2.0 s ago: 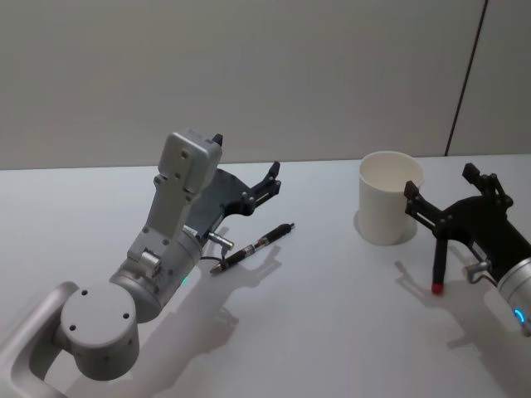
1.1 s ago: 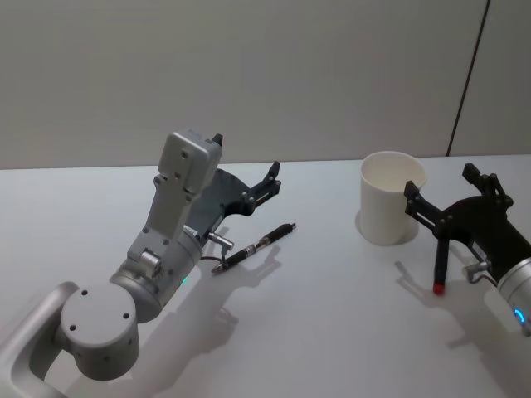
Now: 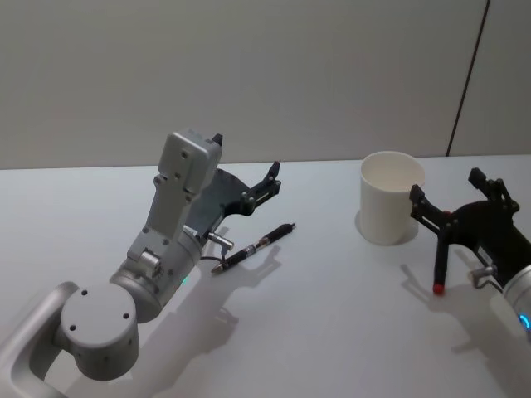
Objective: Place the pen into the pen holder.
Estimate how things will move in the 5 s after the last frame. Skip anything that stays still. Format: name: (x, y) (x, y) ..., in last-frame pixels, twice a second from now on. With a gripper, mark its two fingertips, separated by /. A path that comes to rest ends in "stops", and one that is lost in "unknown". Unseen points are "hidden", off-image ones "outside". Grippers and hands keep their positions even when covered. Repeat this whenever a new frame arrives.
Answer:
robot's right gripper: (414, 188)/(471, 171) (430, 198)/(489, 185) (453, 204)/(514, 199) (458, 201)/(517, 201) (439, 207)/(496, 207) (421, 223)/(476, 223) (412, 231)/(465, 232) (412, 234)/(465, 235) (418, 236)/(462, 238) (431, 238)/(450, 238) (436, 238)/(446, 239)

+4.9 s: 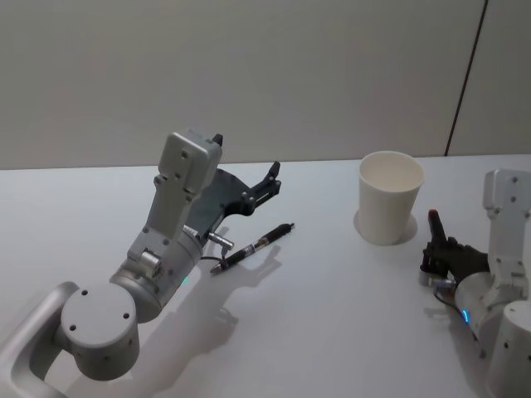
black marker with red ends: (441, 250) (447, 235) (464, 191) (473, 138) (458, 107) (431, 97) (404, 86) (387, 101) (386, 122) (389, 145) (392, 168)
robot's right gripper: (436, 238)/(446, 239) (441, 225)/(452, 225) (459, 186)/(470, 185) (471, 133)/(483, 131) (454, 84)/(467, 80) (425, 76)/(437, 71) (398, 85)/(409, 80) (380, 100)/(390, 95) (368, 111)/(377, 106) (354, 118)/(381, 103) (342, 124)/(392, 98)

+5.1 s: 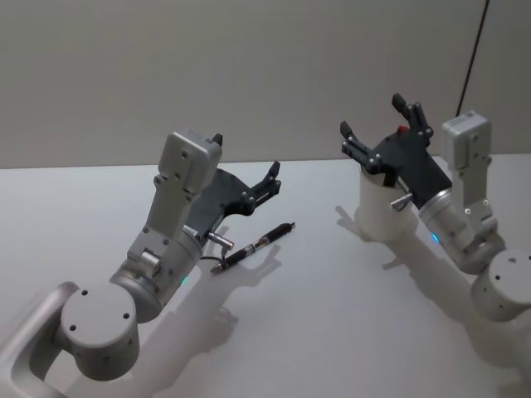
robot's left gripper: (220, 140)/(273, 167) (220, 140)/(273, 167) (220, 140)/(273, 167) (220, 140)/(273, 167) (220, 140)/(273, 167) (220, 140)/(273, 167) (222, 141)/(275, 168) (222, 151)/(272, 181) (209, 164)/(256, 195) (224, 182)/(263, 219) (232, 201)/(266, 239)
robot's right gripper: (343, 124)/(393, 97) (365, 116)/(419, 90) (382, 119)/(438, 95) (397, 140)/(453, 120) (407, 176)/(464, 158) (408, 184)/(464, 166) stops

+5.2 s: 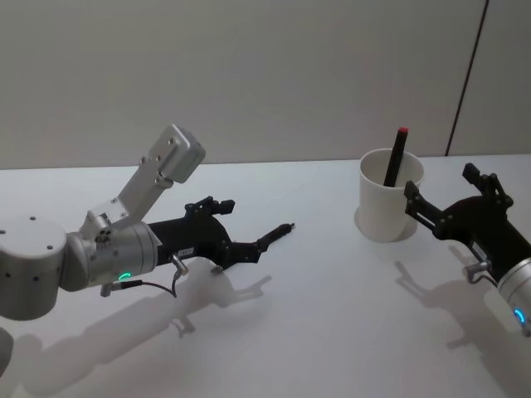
black ballpoint pen: (253, 248) (253, 248) (253, 248) (253, 248) (253, 248) (253, 248) (253, 248) (253, 248) (253, 248) (253, 246) (252, 226)
robot's left gripper: (231, 207)/(264, 243) (227, 215)/(260, 247) (223, 224)/(257, 255) (221, 230)/(254, 261) (219, 234)/(253, 264) (219, 236)/(252, 263) (220, 237)/(250, 262) (227, 242)/(249, 261) (236, 250)/(243, 256) (238, 250)/(242, 254) (238, 232)/(243, 237)

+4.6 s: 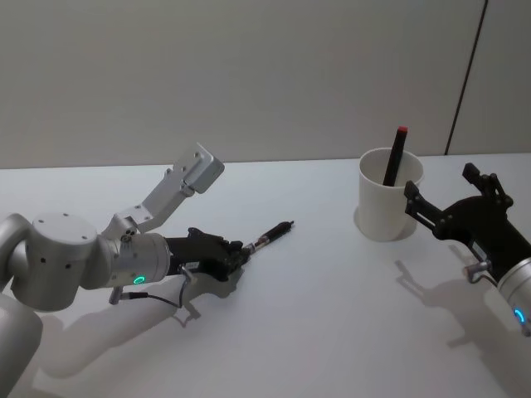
black ballpoint pen: (253, 246) (252, 223) (251, 180) (264, 141) (294, 131) (330, 150) (350, 164) (357, 168) stops
robot's left gripper: (238, 250)/(243, 254) (238, 228)/(243, 232) (237, 187)/(243, 191) (244, 147)/(251, 151) (278, 134)/(285, 140) (317, 162)/(322, 169) (331, 176)/(337, 183) (335, 179)/(340, 187) stops
robot's right gripper: (408, 184)/(464, 166) (408, 184)/(464, 166) (408, 184)/(464, 166) (408, 184)/(464, 166) (408, 184)/(464, 166) (408, 184)/(465, 166) (408, 184)/(464, 166) (403, 185)/(458, 167) (397, 188)/(446, 174) (406, 189)/(443, 179) (428, 154)/(451, 157)

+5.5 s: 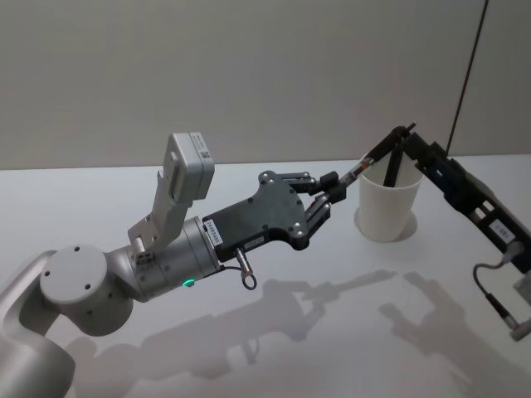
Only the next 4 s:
robot's left gripper: (337, 181)/(342, 188) (337, 181)/(342, 188) (337, 181)/(342, 188) (337, 181)/(342, 188) (337, 181)/(342, 188) (337, 181)/(342, 188) (335, 173)/(349, 193) (328, 162)/(358, 206) (325, 159)/(360, 210)
robot's right gripper: (408, 137)/(430, 144) (378, 140)/(402, 149) (360, 136)/(386, 148) (352, 135)/(374, 145) (356, 138)/(366, 142) (360, 141)/(364, 142) (360, 140)/(364, 142) (360, 140)/(364, 142) (363, 137)/(367, 139)

